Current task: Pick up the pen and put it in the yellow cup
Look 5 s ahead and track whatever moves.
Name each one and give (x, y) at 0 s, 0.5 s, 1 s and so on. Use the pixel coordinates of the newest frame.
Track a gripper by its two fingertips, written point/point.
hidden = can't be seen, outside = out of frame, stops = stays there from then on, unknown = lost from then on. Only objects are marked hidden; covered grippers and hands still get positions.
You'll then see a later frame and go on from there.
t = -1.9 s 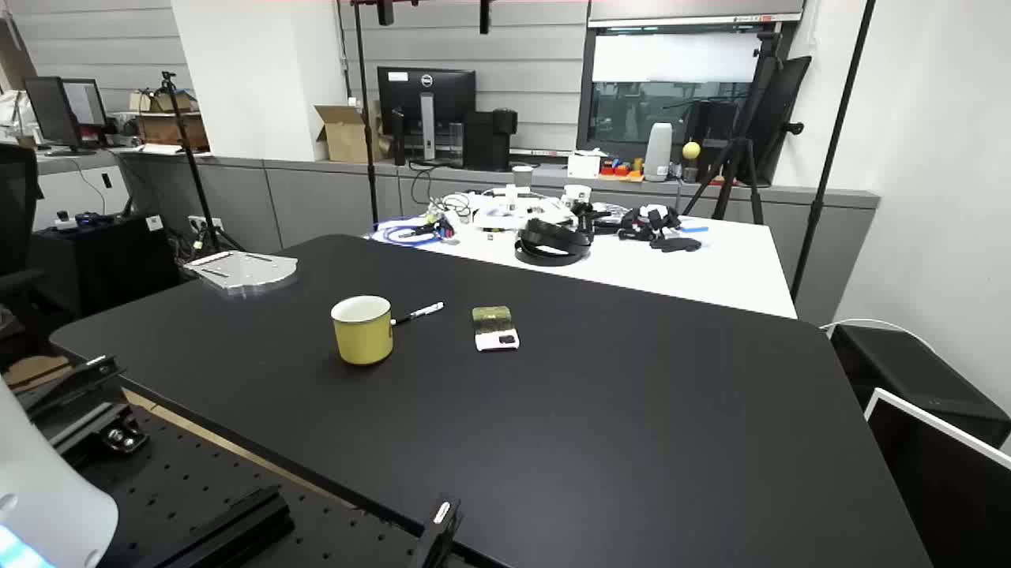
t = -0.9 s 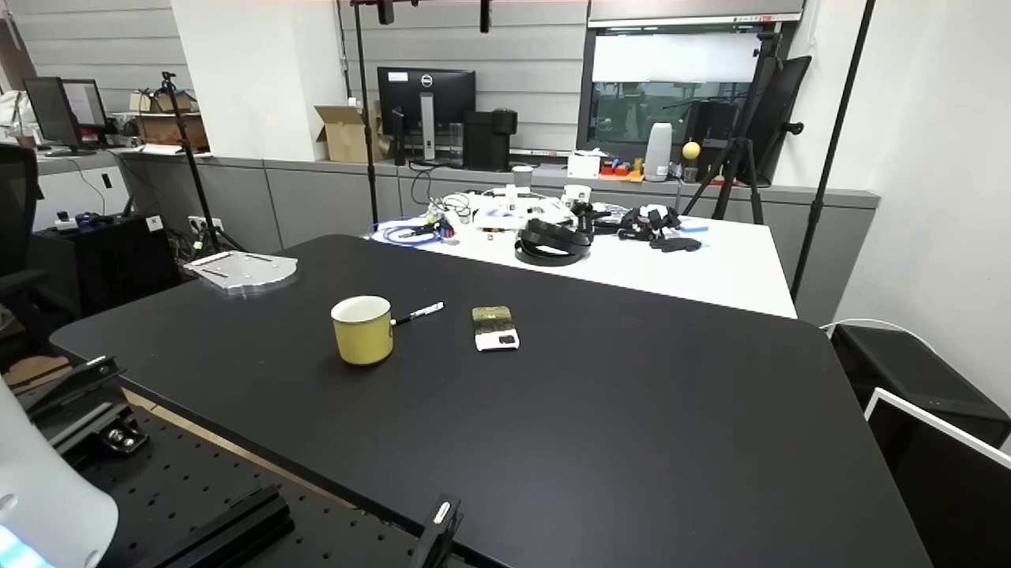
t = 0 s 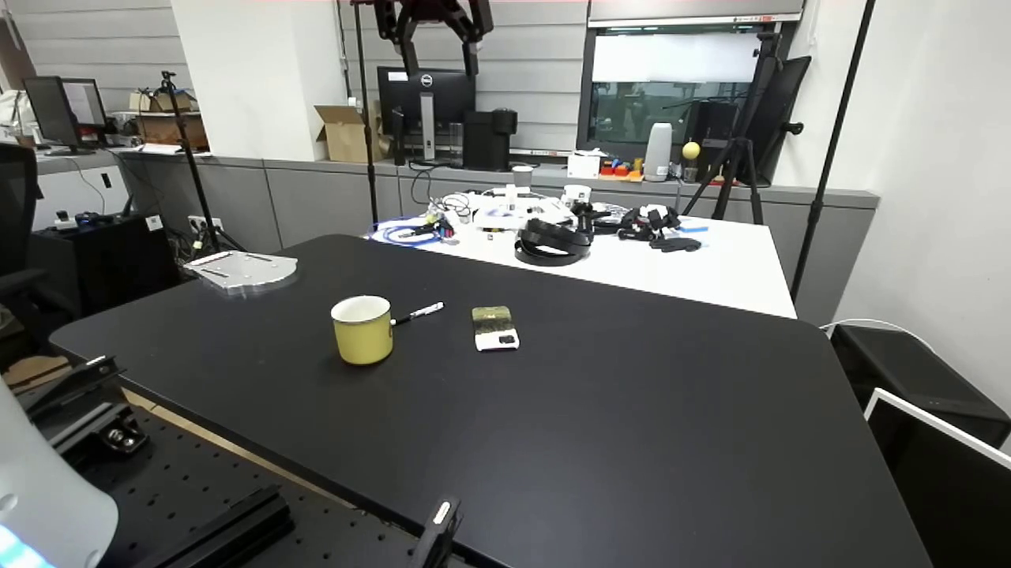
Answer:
gripper: (472, 73)/(417, 72) (447, 115)/(407, 108) (445, 171)/(412, 158) (447, 185)/(416, 170) (448, 184)/(417, 169) (448, 186)/(417, 171) (458, 208)/(428, 193) (457, 229)/(429, 214) (446, 256)/(419, 241) (446, 275)/(419, 259) (443, 293)/(417, 276)

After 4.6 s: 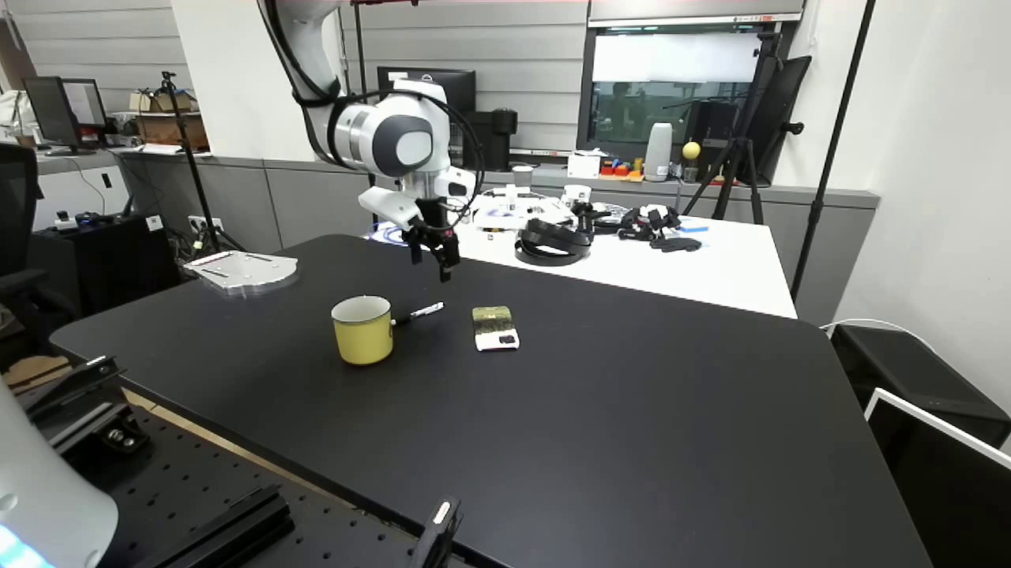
black and white pen: (412, 317) (412, 317) (412, 317) (413, 316) (414, 316) (426, 310) (440, 303) (444, 291) (438, 272) (432, 252) (414, 240)
gripper: (445, 279)/(419, 263) (442, 296)/(417, 279) (442, 308)/(418, 290) (444, 314)/(421, 297) (444, 318)/(426, 304) (443, 312)/(438, 308) (457, 308)/(453, 305) (474, 281)/(470, 278) (466, 267)/(463, 265) (458, 254)/(454, 251) (447, 243)/(443, 241)

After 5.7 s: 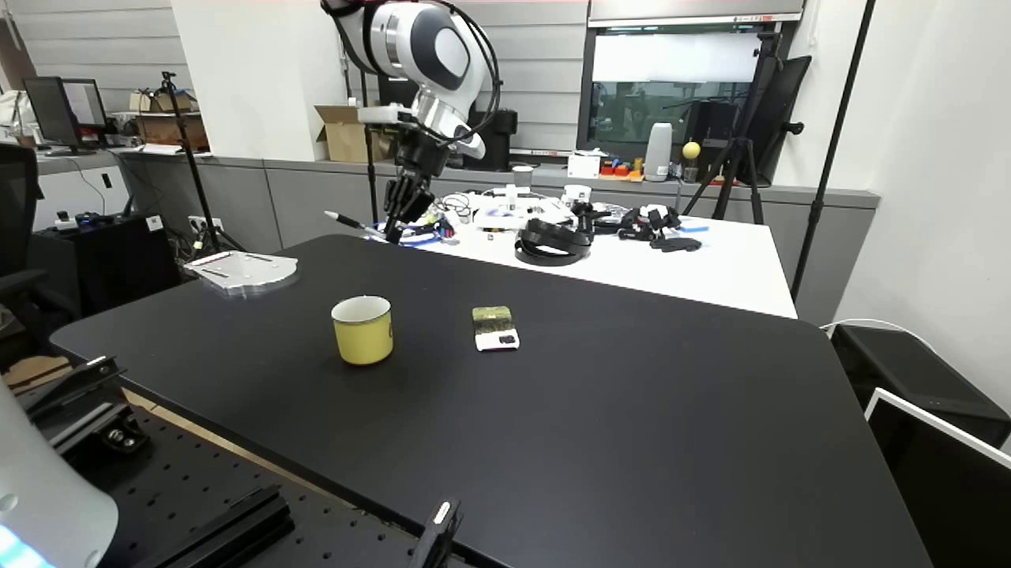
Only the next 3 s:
black and white pen: (362, 226) (347, 234) (332, 243) (340, 258) (346, 271) (349, 278) (353, 309)
gripper: (393, 243)/(389, 241) (370, 252)/(367, 249) (358, 269)/(356, 266) (361, 282)/(360, 279) (364, 297)/(363, 293) stops

